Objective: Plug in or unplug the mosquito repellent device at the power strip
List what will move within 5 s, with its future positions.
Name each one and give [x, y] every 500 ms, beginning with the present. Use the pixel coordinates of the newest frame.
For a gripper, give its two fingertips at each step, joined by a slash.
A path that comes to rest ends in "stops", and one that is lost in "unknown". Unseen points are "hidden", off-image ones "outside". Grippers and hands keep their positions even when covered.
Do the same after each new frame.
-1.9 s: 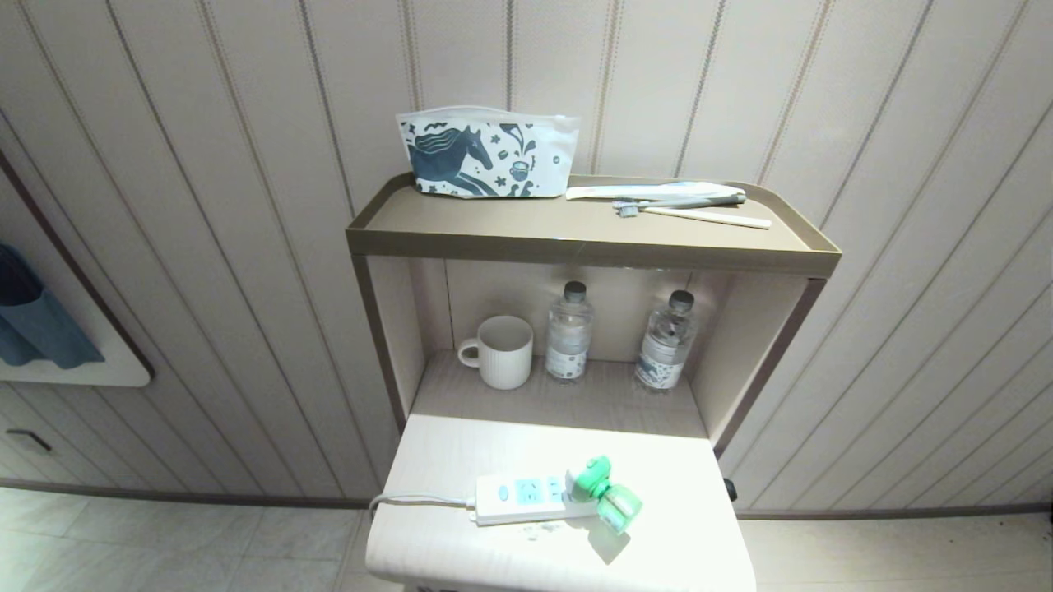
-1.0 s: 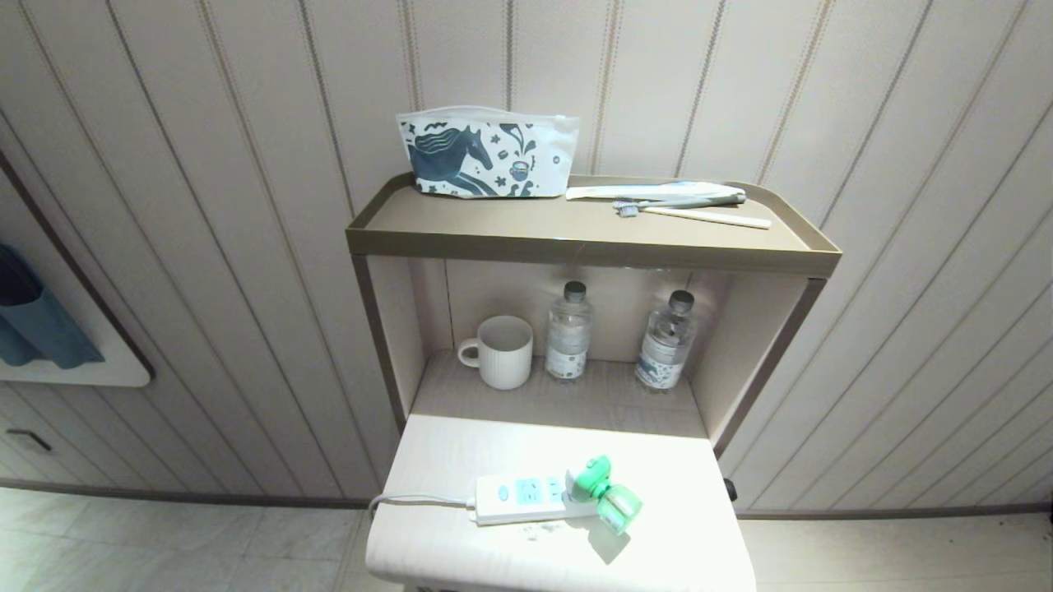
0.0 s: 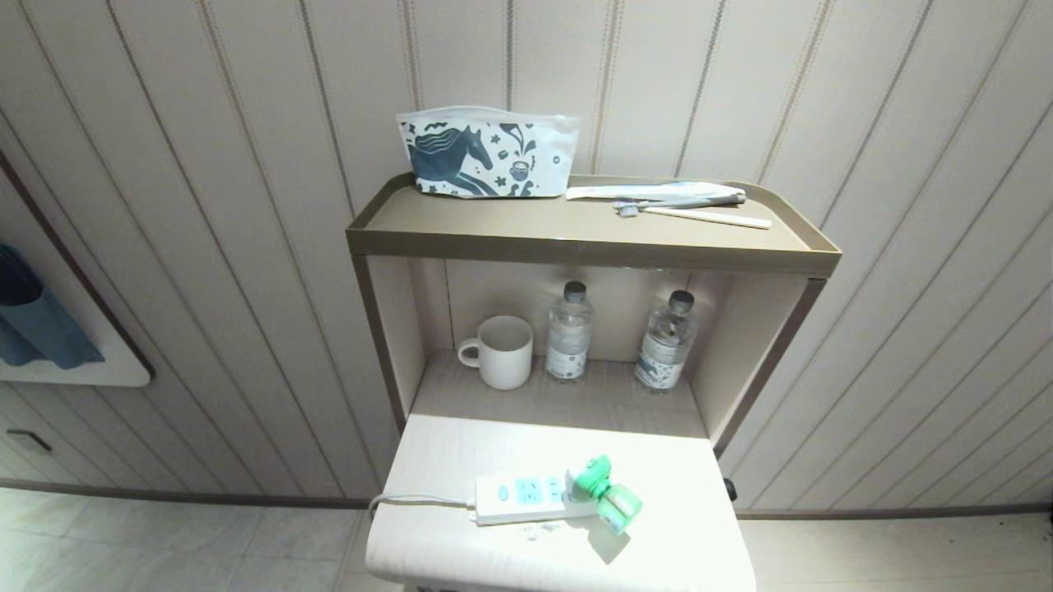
robot's right gripper: outside [799, 252]/[801, 251] [707, 378]/[708, 375] [640, 421]/[658, 382] [599, 489]/[623, 426] [580, 511]/[607, 441] [569, 515]/[603, 448] [563, 508]/[598, 451] [574, 500]/[595, 464] stops

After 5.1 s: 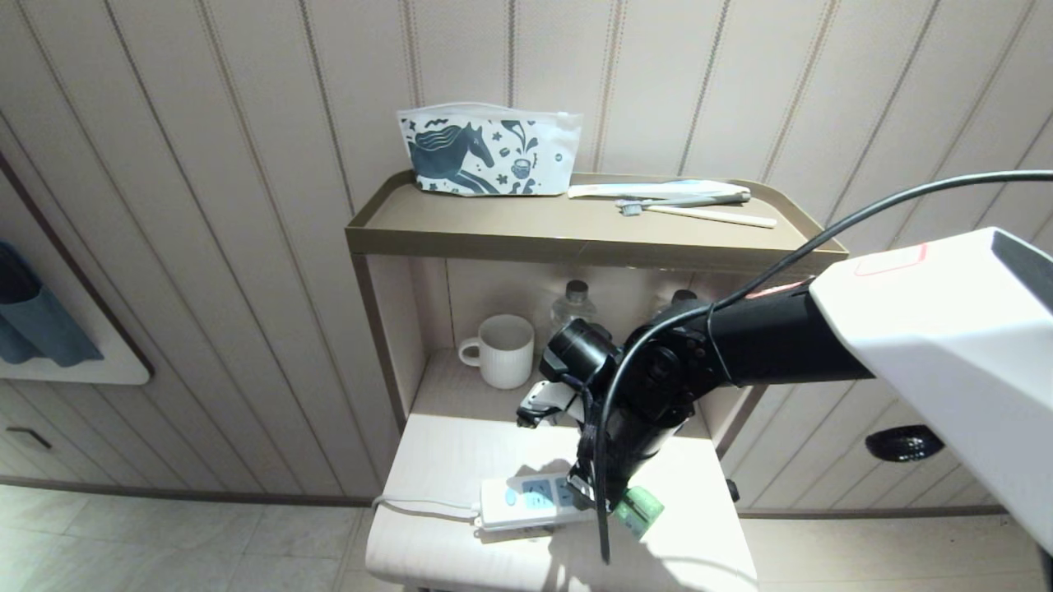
robot's left gripper: outside [304, 319]/[305, 319] [429, 442]/[431, 442] [477, 481]/[479, 482] [489, 492]/[491, 493] [500, 508]/[502, 508] [502, 520]/[503, 520] [506, 528]/[507, 529] stops
robot's right gripper: [580, 506]/[601, 466] [583, 505]/[605, 466] [585, 508]/[607, 470] [583, 512]/[605, 474] [583, 515]/[604, 477] [582, 513]/[604, 475] [580, 504]/[602, 467] [573, 504]/[594, 465] [580, 492]/[601, 454] [591, 482]/[613, 445] [579, 489]/[600, 450]

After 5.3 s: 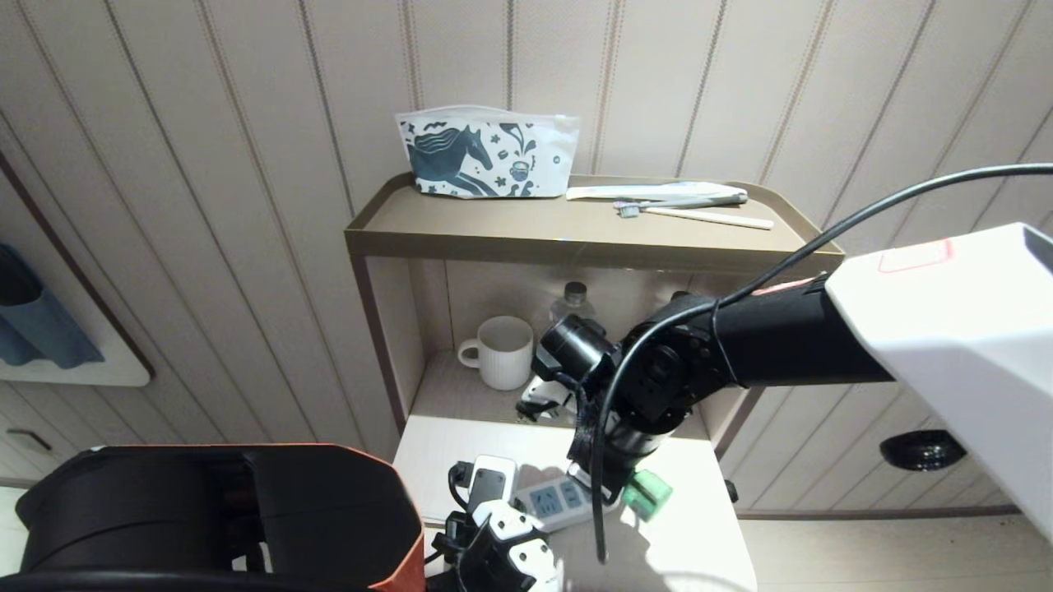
green and white mosquito repellent device: [630, 482] [664, 475] [700, 478] [736, 493] [767, 501] [776, 493] [747, 459] [743, 449] [740, 440] [746, 432] [758, 423]
white power strip with blue sockets: [553, 505] [554, 507] [555, 508] [556, 508] [554, 509] [553, 510] [553, 510] [553, 510] [553, 508] [554, 497] [556, 480]
robot's left gripper: [505, 532]/[507, 532] [498, 487]/[500, 488] [378, 360]/[380, 360] [37, 349]/[40, 349] outside outside outside outside stops
robot's right gripper: [591, 484]/[613, 445] [618, 471]/[641, 433] [643, 472]/[668, 433] [680, 490]/[706, 447] [715, 496]/[744, 453] [699, 459]/[737, 426] [678, 411]/[723, 392] [676, 399]/[722, 381] [678, 406]/[724, 388] [682, 400]/[728, 383] [696, 384]/[745, 367]

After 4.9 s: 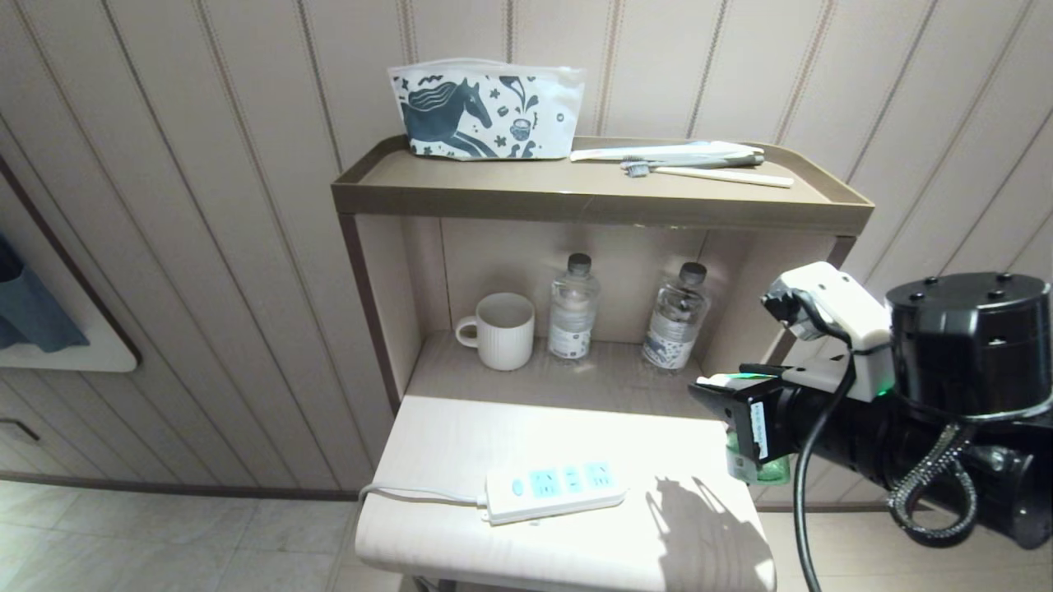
green and white mosquito repellent device: [750, 426] [781, 414] [777, 389] [770, 364] [760, 342] [737, 341] [722, 340] stops
white power strip with blue sockets: [555, 488] [561, 456] [563, 439] [566, 423] [568, 409] stops
robot's right gripper: [691, 387]/[739, 371] [716, 371]/[768, 353] [726, 364]/[779, 347] [734, 335]/[791, 323] [720, 295]/[783, 291] [698, 302]/[756, 300] [698, 306]/[755, 304] [690, 309]/[774, 307] [700, 292]/[804, 291] [711, 280]/[826, 280] [730, 250]/[860, 250]

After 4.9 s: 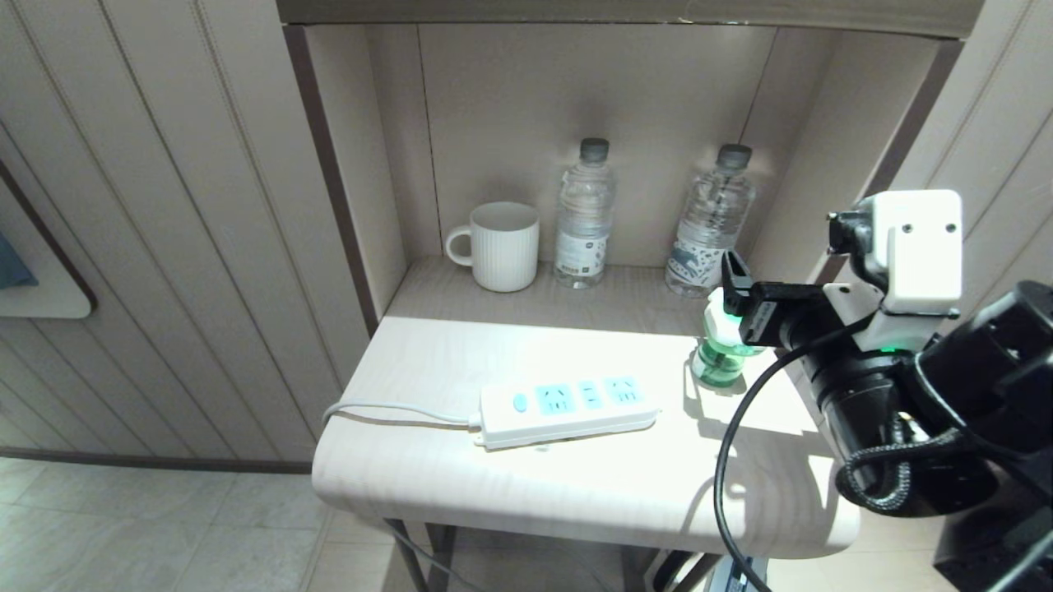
robot's right gripper: [726, 254]/[853, 254] [835, 238]/[911, 233] outside outside outside outside outside outside stops

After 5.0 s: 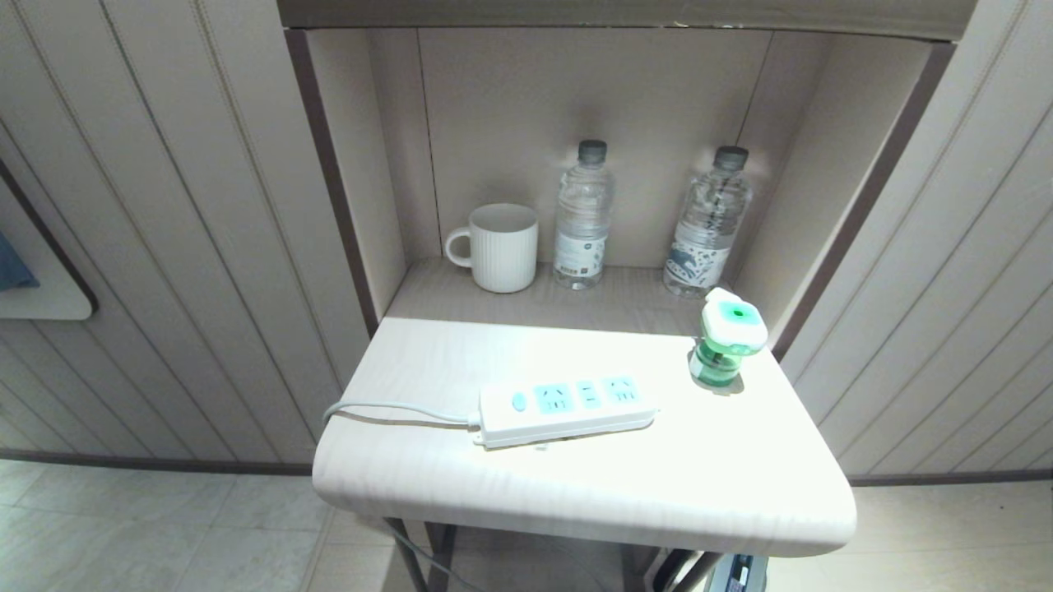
robot's right gripper: outside outside outside outside [975, 452]/[973, 451] [793, 334]/[796, 333] [776, 262]/[817, 261] [753, 267]/[849, 275] [723, 267]/[835, 279] [704, 251]/[821, 262] [688, 245]/[802, 252]

